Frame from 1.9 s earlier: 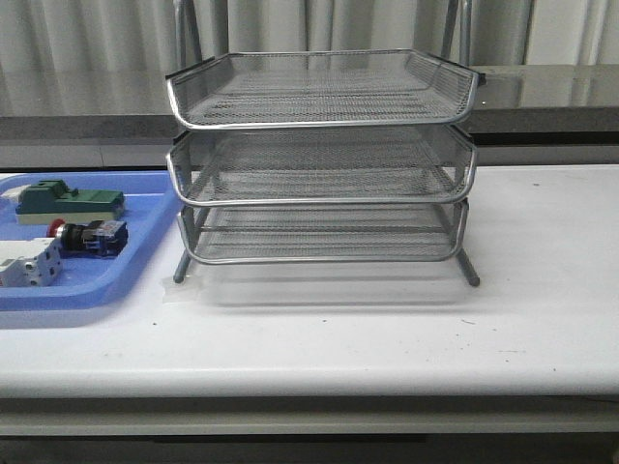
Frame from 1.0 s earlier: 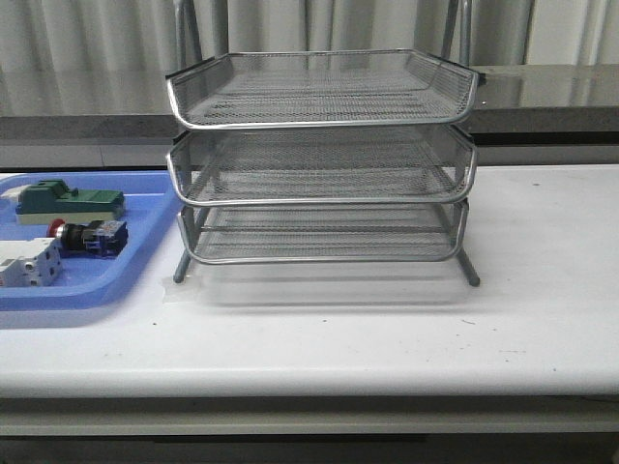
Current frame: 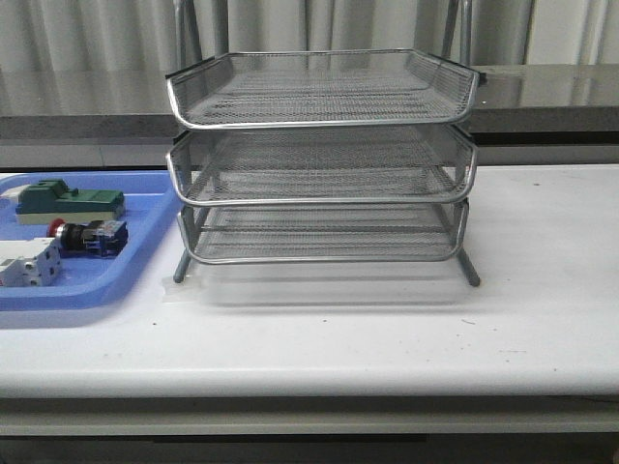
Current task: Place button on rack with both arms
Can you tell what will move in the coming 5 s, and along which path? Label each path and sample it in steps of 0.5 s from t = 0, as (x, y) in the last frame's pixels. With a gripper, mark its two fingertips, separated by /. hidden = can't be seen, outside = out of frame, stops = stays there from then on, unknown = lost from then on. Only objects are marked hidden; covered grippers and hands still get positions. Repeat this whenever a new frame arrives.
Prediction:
middle wire mesh tray: (322, 165) (322, 165) (322, 165) (322, 165) (322, 165) (321, 169) (318, 174) (322, 198) stops
robot's right gripper: outside outside (501, 128)/(534, 174) (453, 195)/(481, 234) (436, 156)/(460, 193) (437, 191)/(443, 200) (440, 221)/(446, 232) (472, 264)/(480, 277) (468, 254)/(508, 311) (567, 181)/outside outside

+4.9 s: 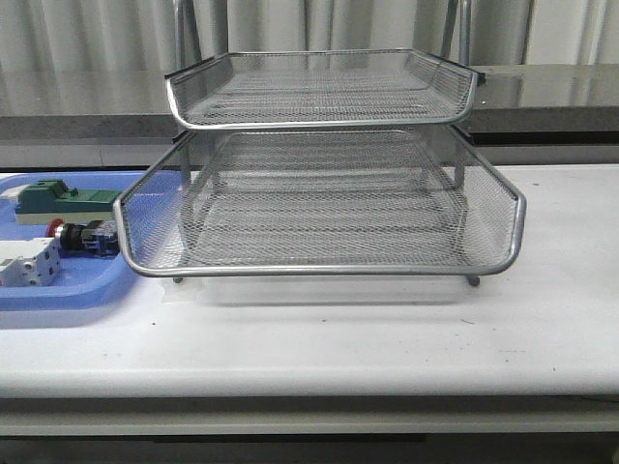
robot's left gripper: outside outside outside outside outside outside outside outside outside outside (58, 133)/(76, 152)

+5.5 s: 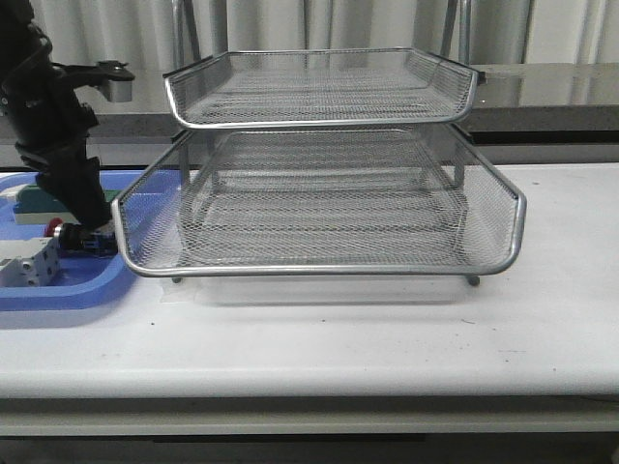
red push button with black and blue body: (88, 238) (88, 238) (85, 229) (69, 157) (54, 87) (106, 58) (249, 120) (314, 195) (323, 213) stops
robot's left gripper: (89, 201)/(98, 222) (95, 234)/(104, 255) (100, 232)/(105, 247) (98, 178)/(104, 188) (55, 78)/(64, 89) (102, 38)/(111, 50) (288, 123)/(295, 139) (332, 168)/(344, 194) (324, 155)/(340, 183) (170, 28)/(192, 41) outside

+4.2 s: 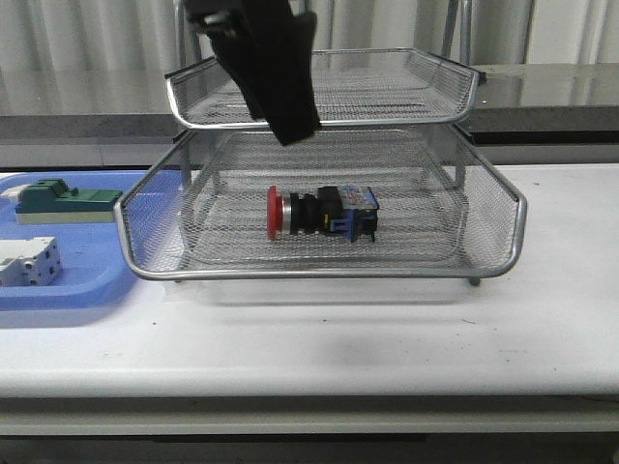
middle wire mesh tray: (321, 204) (321, 204) (321, 204) (321, 204) (321, 204) (321, 204) (321, 204) (321, 204) (321, 204) (321, 198) (322, 183)
red push button with black and blue body: (323, 213) (323, 213) (323, 213) (323, 213) (323, 213) (323, 213) (323, 213) (323, 213) (323, 213) (323, 205) (323, 187)
robot's left gripper: (281, 105)/(299, 126) outside/(98, 5) outside outside outside outside outside stops
robot's right gripper: outside outside outside outside outside outside outside (596, 90)/(596, 90) (394, 270)/(394, 270) (359, 325)/(359, 325) (392, 239)/(392, 239)

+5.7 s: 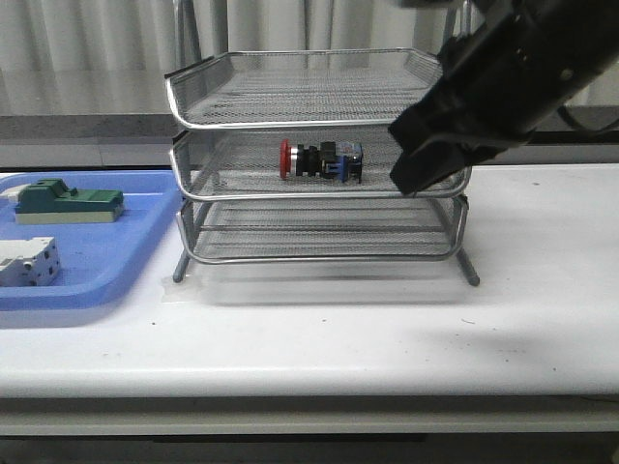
robot's right gripper: (401, 183)/(401, 183) (557, 35)/(557, 35) outside outside outside outside outside outside outside stops

